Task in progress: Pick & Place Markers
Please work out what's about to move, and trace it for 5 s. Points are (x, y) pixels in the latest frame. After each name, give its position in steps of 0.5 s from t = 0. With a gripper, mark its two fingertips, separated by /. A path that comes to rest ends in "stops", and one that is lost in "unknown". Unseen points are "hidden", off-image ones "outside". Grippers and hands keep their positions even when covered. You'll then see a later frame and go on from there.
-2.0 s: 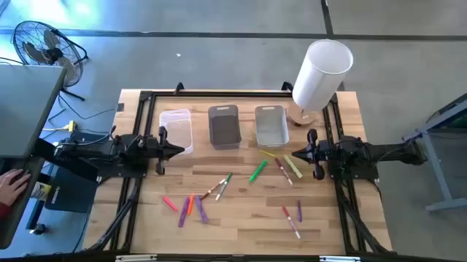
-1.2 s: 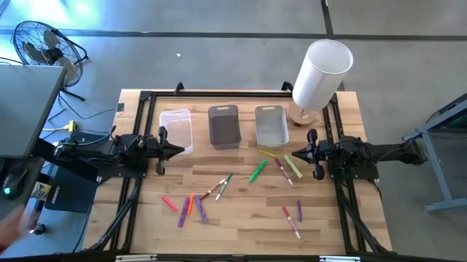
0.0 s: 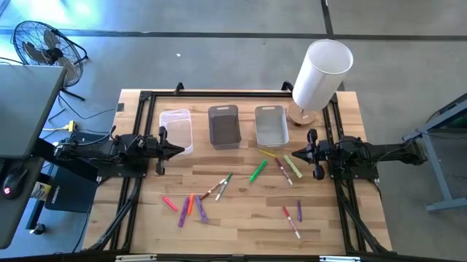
white marker with brown cap: (212, 189) (212, 189) (212, 189) (212, 189) (212, 189) (212, 189) (212, 189) (211, 189) (200, 176) (196, 167) hidden
robot's left gripper: (185, 151)/(185, 151) (185, 151)/(185, 151) (185, 151)/(185, 151) (195, 136)/(195, 136) (206, 149)/(206, 149) (208, 174)/(208, 174) (209, 181)/(211, 186) (214, 186)/(217, 190) (216, 188)/(219, 191) (217, 179)/(221, 183) (218, 181)/(221, 185)

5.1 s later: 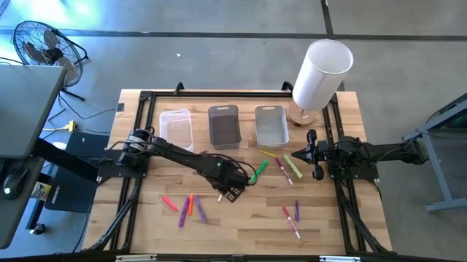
white marker with green cap: (225, 187) (224, 188) (224, 188) (223, 189) (214, 173) (193, 142) (178, 129) (177, 129) (180, 133) stops
robot's left gripper: (221, 183)/(224, 187) (222, 186)/(226, 189) (224, 189)/(225, 189) (225, 191)/(226, 191) (224, 179)/(225, 180) (190, 130)/(191, 131) (176, 132)/(177, 132) (176, 129)/(178, 129) (176, 129)/(180, 130) (181, 121)/(187, 121) (200, 144)/(201, 145)

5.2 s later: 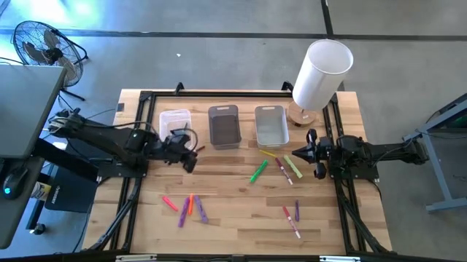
light green highlighter: (293, 166) (293, 166) (293, 166) (293, 166) (293, 166) (293, 166) (293, 166) (293, 166) (288, 157) (281, 143) (275, 131)
robot's left gripper: (197, 154)/(198, 154) (189, 162)/(189, 163) (185, 162)/(185, 162) (185, 161)/(185, 161) (181, 159)/(181, 159) stops
robot's right gripper: (293, 153)/(293, 153) (293, 155)/(293, 155) (292, 147)/(292, 147) (283, 133)/(283, 133) (291, 150)/(291, 150) (301, 165)/(301, 165) (295, 168)/(296, 167) (293, 168)/(296, 165) (293, 170)/(295, 169) (286, 160)/(288, 159) (268, 123)/(270, 122)

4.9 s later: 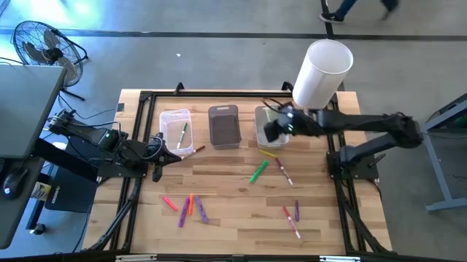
short pink marker: (170, 204) (170, 204) (170, 204) (170, 204) (170, 204) (170, 204) hidden hidden hidden hidden (183, 207)
robot's left gripper: (181, 159)/(181, 159) (181, 159)/(181, 159) (181, 157)/(181, 158) (181, 147)/(183, 152) (184, 159)/(189, 163) (172, 185)/(178, 185) (169, 200)/(175, 202) (168, 204)/(167, 211) (172, 201)/(170, 207) (172, 200)/(170, 206) (169, 198)/(167, 203)
robot's right gripper: (268, 124)/(270, 123) (267, 129)/(272, 128) (267, 127)/(273, 125) (272, 140)/(273, 138) (278, 162)/(278, 162) (287, 174)/(287, 174) (288, 174)/(288, 174) (288, 173)/(288, 173) (286, 170)/(286, 170) (284, 169)/(284, 169) (282, 169)/(282, 169)

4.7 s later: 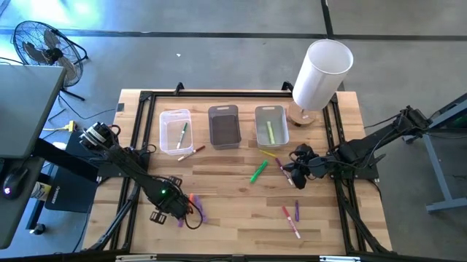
short pink marker: hidden (183, 207) (183, 206) (201, 192) (227, 138) (226, 136) (225, 134) stops
robot's left gripper: (171, 200)/(168, 206) (167, 201)/(167, 202) (170, 205)/(169, 206) (203, 192)/(204, 194) (226, 141)/(227, 141) (225, 127)/(227, 128) (223, 126)/(229, 128) (227, 159)/(227, 159) (218, 191)/(218, 191) (203, 185)/(203, 186) (183, 177)/(183, 177)
robot's right gripper: (283, 169)/(283, 169) (282, 169)/(282, 169) (283, 176)/(283, 176) (284, 178)/(284, 178) (282, 175)/(282, 175) (280, 172)/(280, 172) (280, 168)/(280, 168) (280, 172)/(280, 172) (280, 169)/(280, 169) (283, 172)/(283, 172) (299, 194)/(299, 194)

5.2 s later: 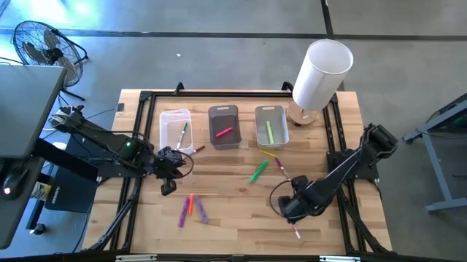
robot's left gripper: (183, 176)/(183, 176) (184, 175)/(184, 175) (184, 175)/(184, 175) (184, 176)/(184, 176) (183, 177)/(183, 177) (183, 177)/(183, 177) (181, 177)/(181, 177) (177, 173)/(177, 173) (180, 168)/(180, 168) stops
robot's right gripper: (302, 203)/(302, 203) (299, 207)/(299, 207) (299, 210)/(302, 209) (297, 208)/(304, 206) (296, 209)/(303, 208) (295, 210)/(297, 209) (301, 205)/(302, 205) (260, 160)/(261, 160) (226, 113)/(227, 113) (223, 124)/(226, 122) (229, 130)/(231, 129)

